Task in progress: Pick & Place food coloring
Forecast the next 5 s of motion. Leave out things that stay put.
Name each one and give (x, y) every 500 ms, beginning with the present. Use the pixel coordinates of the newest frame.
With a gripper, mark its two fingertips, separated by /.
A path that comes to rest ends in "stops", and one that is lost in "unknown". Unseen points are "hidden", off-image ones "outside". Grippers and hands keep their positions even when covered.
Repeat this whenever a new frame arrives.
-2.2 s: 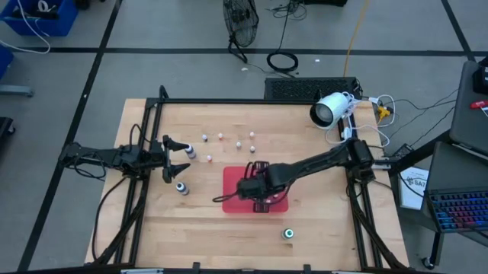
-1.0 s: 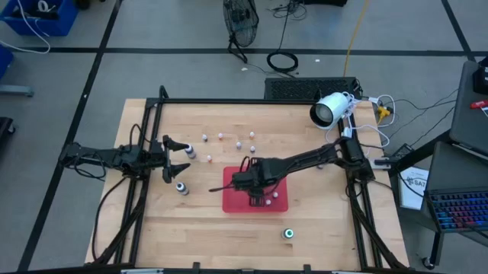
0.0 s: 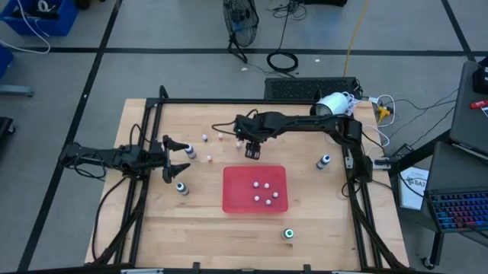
robot's right gripper: (251, 143)/(253, 134) (252, 150)/(254, 141) (253, 154)/(255, 145) (251, 153)/(253, 144) (252, 150)/(254, 144) (252, 149)/(253, 147) (249, 150)/(250, 148) (257, 174)/(257, 171) (261, 179)/(261, 177) stops

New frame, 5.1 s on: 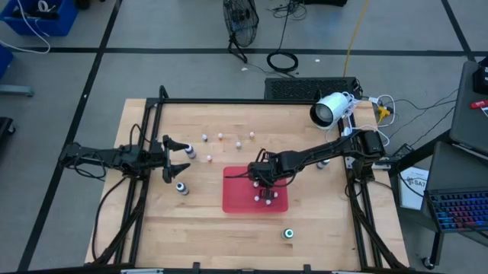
robot's right gripper: (260, 181)/(260, 176) (259, 181)/(260, 175) (260, 167)/(261, 161) (279, 163)/(280, 157) (298, 153)/(299, 147) (313, 150)/(315, 147) (327, 160)/(331, 155) (323, 161)/(332, 154) (320, 163)/(328, 157) (318, 162)/(322, 158) (282, 164)/(284, 158)

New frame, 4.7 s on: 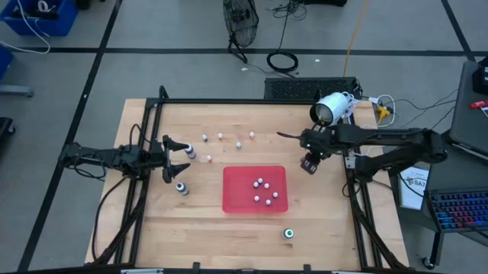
robot's right gripper: (307, 159)/(310, 154) (275, 175)/(275, 169) (274, 179)/(274, 173) (273, 178)/(273, 172) (274, 177)/(274, 171) (274, 182)/(278, 169) (293, 226)/(298, 213) (289, 238)/(294, 225) (291, 227)/(296, 214) (285, 238)/(289, 225) (287, 238)/(291, 227)

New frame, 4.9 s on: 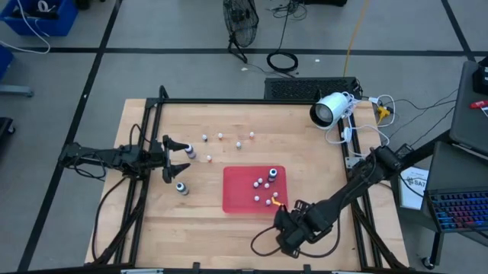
robot's right gripper: (288, 237)/(291, 226) (289, 239)/(292, 228) (285, 239)/(289, 229) (284, 236)/(287, 227) (283, 241)/(283, 234) (277, 210)/(277, 203) (278, 201)/(279, 195) (280, 203)/(281, 197) (279, 206)/(280, 200) (278, 210)/(281, 199) (285, 214)/(285, 204)

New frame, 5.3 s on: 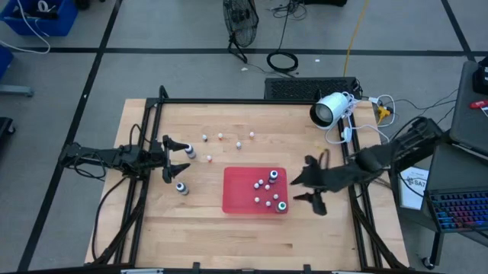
robot's left gripper: (190, 146)/(192, 164) (190, 146)/(192, 164) (190, 146)/(191, 164) (190, 146)/(192, 164) (190, 145)/(191, 163) (189, 142)/(190, 159) (184, 135)/(192, 150) (173, 122)/(186, 132) (173, 127)/(187, 140) (181, 141)/(192, 155) (183, 144)/(193, 158)
robot's right gripper: (292, 198)/(290, 185) (297, 190)/(295, 179) (313, 195)/(307, 183) stops

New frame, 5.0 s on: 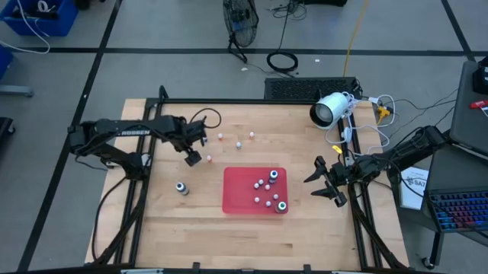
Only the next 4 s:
robot's left gripper: (183, 143)/(193, 157) (186, 140)/(195, 155) (195, 124)/(205, 139) (201, 131)/(208, 146) (200, 130)/(208, 144) (200, 130)/(208, 144) (202, 133)/(207, 143) (203, 134)/(207, 141) (202, 133)/(206, 139)

